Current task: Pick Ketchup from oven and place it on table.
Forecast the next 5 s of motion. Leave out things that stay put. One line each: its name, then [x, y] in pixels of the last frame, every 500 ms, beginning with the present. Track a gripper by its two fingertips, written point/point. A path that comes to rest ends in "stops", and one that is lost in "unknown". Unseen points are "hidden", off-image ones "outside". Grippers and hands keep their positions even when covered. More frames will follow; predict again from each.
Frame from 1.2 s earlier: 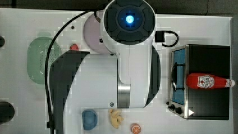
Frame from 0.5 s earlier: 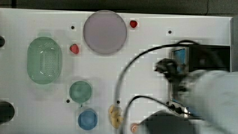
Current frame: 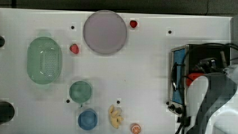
red ketchup bottle: [209, 81] [209, 81] [209, 81] [205, 75] [189, 55] [173, 37] [150, 47] [130, 57] [133, 69] [133, 69] hidden
white robot arm gripper: [212, 68]/[212, 93] [216, 71]/[216, 93] [212, 73]/[212, 91] [202, 68]/[203, 83] [185, 49]/[191, 63] [168, 30]/[178, 44] [146, 41]/[154, 53] [127, 52]/[133, 62] [130, 64]/[135, 73] [126, 58]/[135, 73] [129, 42]/[141, 60]

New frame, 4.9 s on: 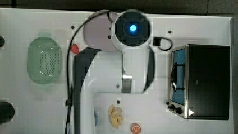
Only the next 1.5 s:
white robot arm gripper: [126, 44]/[137, 61] [140, 33]/[155, 54] [145, 26]/[159, 46] [132, 21]/[146, 41]

